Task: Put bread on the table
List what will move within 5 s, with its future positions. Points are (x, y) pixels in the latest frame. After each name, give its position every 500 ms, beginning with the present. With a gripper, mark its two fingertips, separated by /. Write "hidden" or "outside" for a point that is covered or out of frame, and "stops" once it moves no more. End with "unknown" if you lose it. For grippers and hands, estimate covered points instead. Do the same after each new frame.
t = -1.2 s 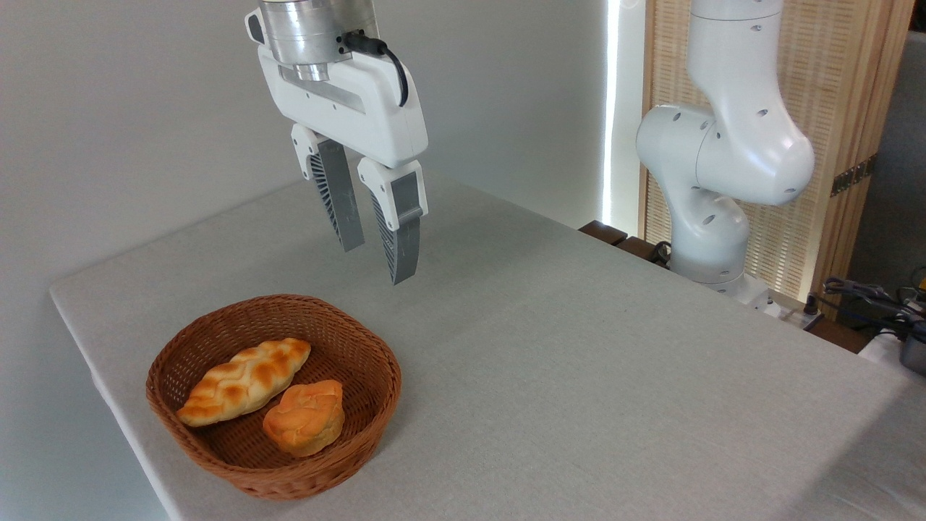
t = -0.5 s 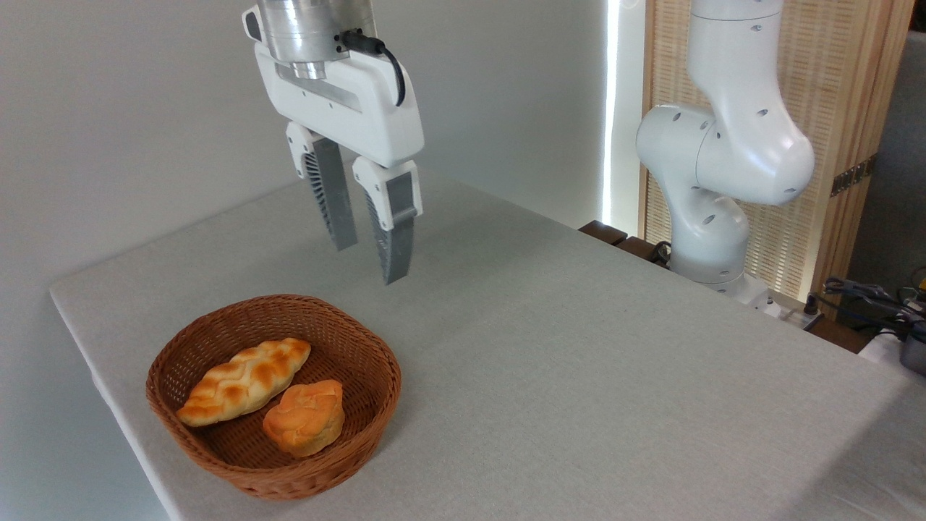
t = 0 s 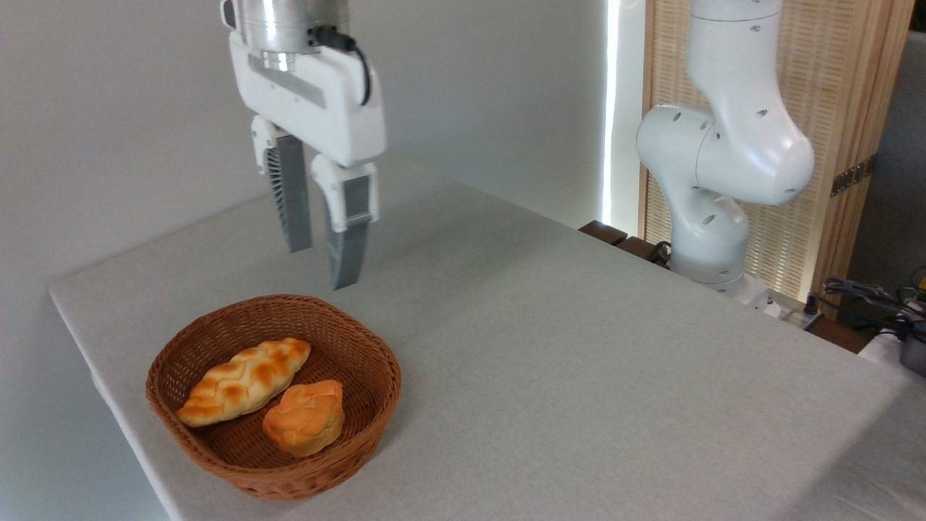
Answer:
round orange muffin-shaped bread: (304, 418) (303, 419) (302, 419) (301, 420) (299, 423) (297, 425) (296, 426) (295, 427) (280, 396) (265, 364) (307, 345)
robot gripper: (299, 249)/(344, 287) (299, 291)/(340, 330) (299, 333)/(335, 374) (300, 370)/(331, 413) (302, 388)/(328, 431) (301, 399)/(323, 438) (298, 405)/(316, 437) (295, 411)/(310, 436) (280, 376)/(294, 399) (265, 341)/(278, 362) (306, 322)/(319, 341)

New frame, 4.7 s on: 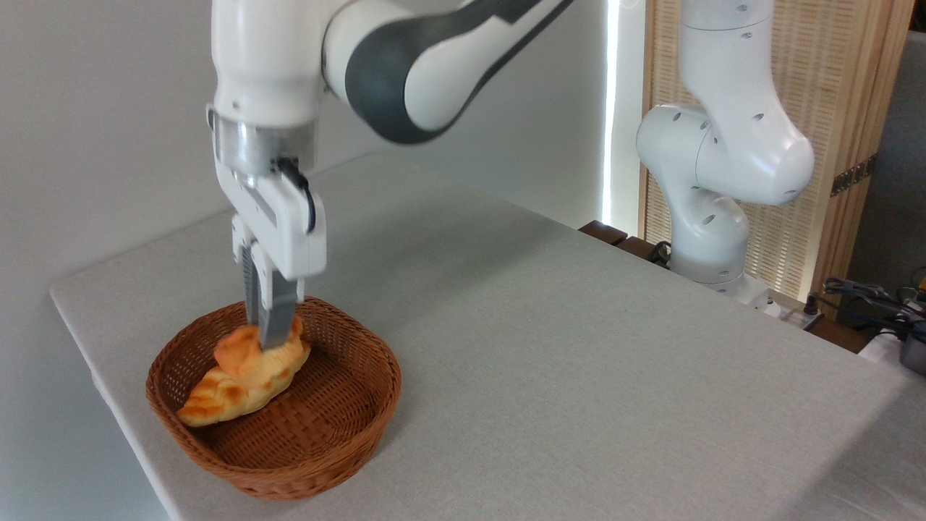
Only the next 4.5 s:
round orange muffin-shaped bread: (259, 352) (340, 340) (421, 329) (462, 356) stops
robot gripper: (259, 327)/(272, 347) (337, 319)/(350, 337) (415, 310)/(428, 327) (438, 302)/(456, 333) (412, 281)/(435, 313) (349, 221)/(389, 252) (341, 230)/(385, 261) (335, 238)/(383, 270) stops

